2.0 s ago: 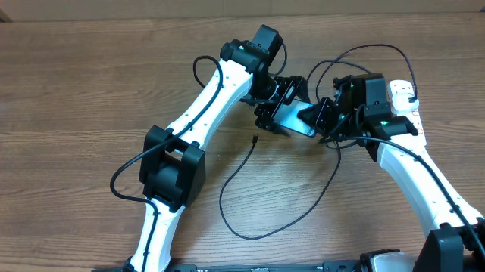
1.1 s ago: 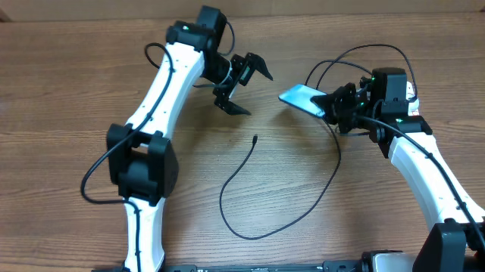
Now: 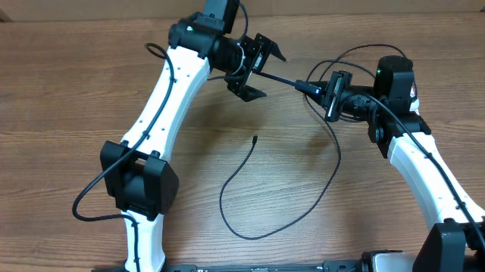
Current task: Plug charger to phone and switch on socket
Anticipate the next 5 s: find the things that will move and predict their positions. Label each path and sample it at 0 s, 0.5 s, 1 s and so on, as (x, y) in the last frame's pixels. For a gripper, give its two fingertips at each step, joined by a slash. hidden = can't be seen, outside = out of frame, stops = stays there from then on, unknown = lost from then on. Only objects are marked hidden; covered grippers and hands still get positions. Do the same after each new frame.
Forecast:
Galaxy smartphone with blue screen: (288, 82) (286, 85) (286, 85) (286, 85) (286, 82) (286, 81) (286, 80) (286, 81) (286, 81) (285, 81) (277, 81)
robot's left gripper: (266, 92)/(283, 59) (274, 98)/(292, 67) (275, 95)/(287, 69) (279, 98)/(290, 72) (278, 97)/(287, 72) (277, 93)/(285, 74) (278, 89)/(283, 76) (280, 84)/(282, 79) (280, 82)/(281, 79) (280, 83)/(280, 82) (279, 84)/(280, 83)
robot's right gripper: (297, 86)/(297, 86) (292, 87)/(292, 87) (292, 89)/(292, 89) (293, 88)/(293, 88) (294, 83)/(294, 84) (293, 82)/(293, 82) (292, 84)/(292, 84) (291, 86)/(291, 86) (291, 86)/(291, 86) (290, 83)/(289, 88) (292, 76)/(287, 94)

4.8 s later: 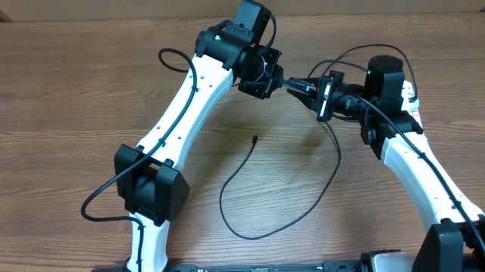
Galaxy smartphone with blue screen: (284, 82) (266, 80) (244, 79) (210, 88) (176, 96) (177, 94) stops
robot's left gripper: (280, 83)/(280, 82) (272, 84)/(272, 83) (236, 70)/(237, 69) (214, 86)/(214, 86) (190, 86)/(190, 85) (191, 83)/(191, 83) stops
robot's right gripper: (291, 82)/(289, 90) (294, 67)/(285, 102) (292, 65)/(287, 104) (283, 77)/(287, 106) (256, 119)/(277, 145) (265, 126)/(291, 149) (259, 130)/(287, 150) (244, 140)/(274, 155) (246, 146)/(271, 159) (246, 138)/(268, 149) (249, 139)/(263, 146)

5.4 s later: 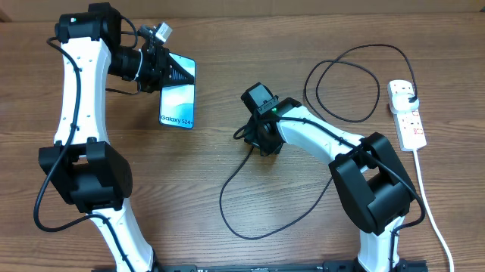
Galaxy smartphone with blue screen: (177, 91) (177, 91) (177, 91) (180, 88) (180, 60) (180, 35) (186, 31) (193, 30) stops
black charger cable plug: (255, 140) (255, 140) (250, 142) (229, 124) (217, 109) (207, 95) (206, 87) (205, 81) (205, 75) stops
robot's left gripper: (192, 79)/(192, 79) (192, 80)/(192, 79) (192, 80)/(192, 79) (194, 76)/(194, 76) (197, 42)/(197, 42) (191, 17)/(191, 17) (197, 16)/(197, 16) (201, 16)/(201, 16) stops
robot's right gripper: (252, 141)/(260, 145) (253, 142)/(258, 144) (251, 145)/(251, 145) (226, 122)/(226, 123) (212, 117)/(212, 117) (207, 98)/(207, 98) (205, 91)/(205, 91) (206, 86)/(206, 86) (205, 79)/(205, 79) stops

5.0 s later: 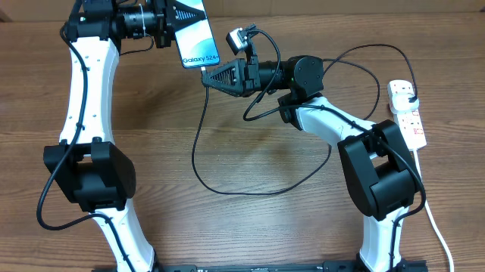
Galaxy smartphone with blue screen: (193, 28) (193, 29) (196, 29) (195, 31) (195, 32) (195, 34) (190, 34) (185, 40) (194, 69) (236, 100) (250, 119)
black charger cable plug: (205, 74) (204, 75) (205, 76) (204, 76) (203, 77) (202, 79) (197, 79) (192, 83) (200, 108) (239, 135) (254, 150)
robot's left gripper: (203, 16)/(203, 16) (203, 16)/(203, 16) (205, 17)/(206, 16) (206, 16)/(206, 16) (206, 16)/(206, 16) (207, 19)/(207, 19) (199, 19)/(199, 19) (192, 20)/(192, 20) (206, 59)/(206, 59) (250, 92)/(251, 92) (260, 117)/(260, 117)
robot's right gripper: (205, 79)/(205, 79) (205, 80)/(205, 80) (205, 79)/(205, 79) (205, 80)/(205, 80) (203, 80)/(203, 80) (207, 71)/(205, 78) (220, 57)/(219, 77) (256, 85)/(266, 113) (307, 92)/(332, 115) (334, 95)/(365, 118) (337, 101)/(368, 124)

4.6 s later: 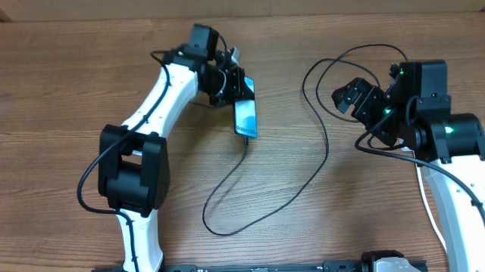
Galaxy smartphone with blue screen: (245, 107) (251, 122) (252, 129) (250, 131) stops
black charger cable plug: (246, 141) (255, 152) (258, 158) (256, 160) (255, 161) (254, 161) stops
robot's left gripper: (253, 98)/(253, 98) (259, 118)/(259, 118) (253, 120)/(253, 120) (251, 120)/(251, 120) (247, 123)/(252, 121) (248, 123)/(252, 121) (248, 123)/(251, 122) (248, 124)/(252, 122) (247, 124)/(253, 121) (245, 126)/(258, 119) (241, 126)/(267, 112)

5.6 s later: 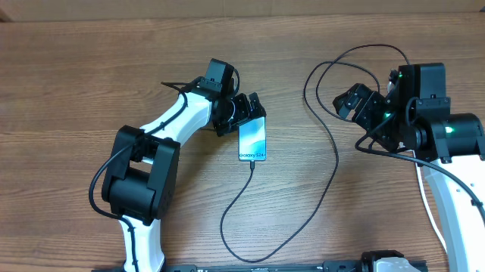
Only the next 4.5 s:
robot's left gripper: (236, 128)/(263, 114) (209, 122)/(240, 113) (170, 89)/(212, 85) (162, 92)/(207, 87) stops
robot's right gripper: (337, 103)/(368, 127) (338, 107)/(370, 130) (338, 107)/(370, 130) (338, 107)/(370, 130) (360, 112)/(392, 135) (439, 84)/(466, 113) (439, 77)/(464, 103) (417, 85)/(440, 109) (401, 83)/(425, 105) (392, 88)/(416, 108)

